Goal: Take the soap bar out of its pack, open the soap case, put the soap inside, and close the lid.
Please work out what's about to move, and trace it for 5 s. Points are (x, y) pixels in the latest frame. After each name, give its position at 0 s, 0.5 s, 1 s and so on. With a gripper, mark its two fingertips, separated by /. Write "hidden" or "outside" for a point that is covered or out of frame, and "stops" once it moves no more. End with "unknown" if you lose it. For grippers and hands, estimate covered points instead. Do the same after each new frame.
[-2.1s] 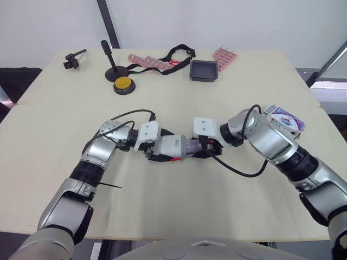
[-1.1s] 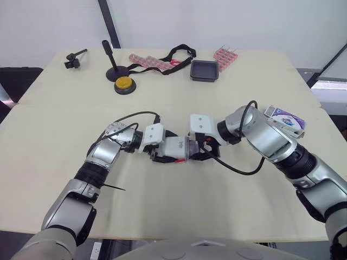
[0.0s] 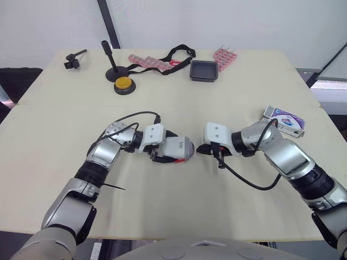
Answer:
purple soap bar: (181, 148) (179, 148) (176, 146) (180, 143) (185, 141) (187, 140) (188, 141) (189, 142) (189, 142) (205, 142) (216, 132)
white soap case with grey rim: (175, 149) (173, 148) (171, 147) (175, 144) (180, 142) (183, 142) (184, 143) (185, 143) (185, 144) (200, 144) (211, 135)
left gripper: (177, 160)/(179, 138) (176, 159)/(178, 137) (174, 158)/(175, 136) (179, 157)/(180, 133) (186, 155)/(184, 129) (188, 156)/(187, 129) (190, 157)/(189, 129) (190, 157)/(189, 130) (191, 158)/(190, 130) (184, 154)/(183, 127) (187, 149)/(184, 125)
right gripper: (196, 151)/(197, 149) (200, 149)/(200, 147) (209, 142)/(210, 140) (203, 144)/(204, 143) (196, 147)/(198, 147) (189, 149)/(192, 149) (183, 150)/(186, 150) (182, 150)/(185, 150) (182, 151)/(186, 151) (199, 152)/(201, 147) (213, 144)/(214, 127)

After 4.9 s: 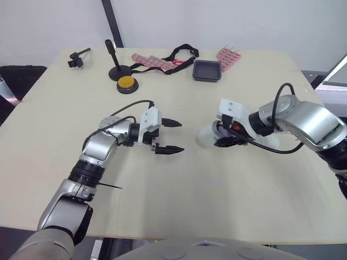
purple soap bar: (217, 132) (208, 133) hidden hidden hidden hidden hidden hidden (198, 142) (191, 145) (186, 147)
white soap case with grey rim: (212, 135) (205, 136) (200, 137) (199, 138) (198, 139) (198, 139) (198, 139) (198, 140) (197, 144) (191, 147) (185, 150)
left gripper: (185, 149)/(182, 125) (201, 147)/(195, 123) (207, 148)/(202, 124) (208, 148)/(202, 125) (207, 145)/(203, 129) (207, 145)/(203, 129) (207, 145)/(203, 129) (206, 145)/(202, 131) (200, 150)/(197, 135) (193, 153)/(188, 139) (187, 156)/(181, 141)
right gripper: (214, 144)/(215, 127) (210, 145)/(208, 128) (207, 145)/(205, 128) (206, 146)/(203, 129) (205, 146)/(203, 129) (205, 146)/(203, 129) (205, 146)/(203, 129) (206, 148)/(204, 129) (207, 156)/(204, 130) (204, 157)/(203, 132) (204, 156)/(206, 132)

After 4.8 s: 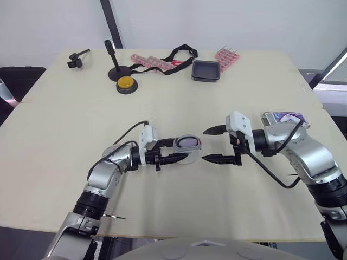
purple soap bar: (188, 146) (184, 148) (181, 150) (181, 152) (187, 155) (190, 156) stops
white soap case with grey rim: (187, 149) (183, 151) (181, 152) (181, 153) (186, 156) (189, 158) stops
left gripper: (189, 155)/(183, 141) (184, 158)/(179, 142) (181, 160)/(176, 143) (181, 161)/(176, 144) (186, 164)/(181, 147) (189, 166)/(184, 148) stops
right gripper: (202, 158)/(203, 133) (206, 154)/(209, 130) (227, 156)/(235, 135) (282, 167)/(301, 154) (290, 155)/(302, 135) (270, 153)/(275, 132) (262, 150)/(265, 130) (261, 148)/(264, 131) stops

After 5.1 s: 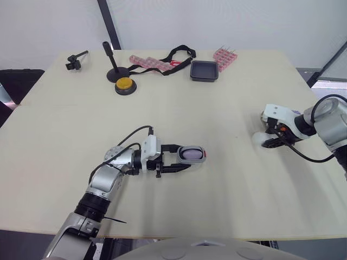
purple soap bar: (192, 156) (192, 154) (193, 149) (195, 144) hidden hidden hidden hidden hidden hidden hidden
white soap case with grey rim: (191, 158) (191, 156) (193, 151) (195, 146) stops
white soap case lid: (264, 139) (250, 129) (226, 128) (201, 136) (197, 137) stops
left gripper: (191, 165)/(187, 148) (192, 163)/(186, 146) (195, 157)/(189, 141) (198, 151)/(192, 136) stops
right gripper: (261, 146)/(264, 133) (249, 137)/(251, 122) (227, 136)/(226, 120) (203, 144)/(200, 127) (198, 144)/(196, 128) (198, 145)/(195, 129) (198, 148)/(194, 128) (197, 150)/(193, 128) (197, 151)/(191, 127) (197, 150)/(191, 125) (202, 140)/(199, 114)

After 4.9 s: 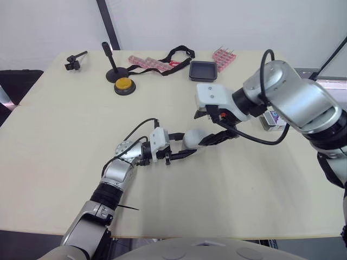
white soap case with grey rim: (195, 145) (194, 146) (193, 146) (193, 146) (194, 146) (193, 146) (193, 146) (192, 146) (191, 145) (188, 156) (187, 156)
white soap case lid: (196, 138) (195, 138) (193, 139) (194, 139) (194, 139) (194, 139) (193, 139) (193, 139) (191, 137) (189, 139) (187, 138)
left gripper: (197, 150)/(191, 136) (196, 151)/(190, 136) (194, 152)/(189, 138) (194, 152)/(189, 138) (195, 152)/(189, 138) (194, 152)/(189, 138) (194, 152)/(188, 138) (193, 152)/(188, 137) (192, 150)/(187, 136) (191, 154)/(188, 146) (189, 148)/(187, 150)
right gripper: (198, 144)/(194, 118) (216, 123)/(220, 99) (228, 145)/(231, 134) (216, 137)/(216, 135) (200, 130)/(201, 128) (195, 133)/(196, 131) (194, 134)/(194, 132) (197, 135)/(198, 131) (216, 141)/(220, 123) (226, 167)/(227, 138) (225, 170)/(227, 141)

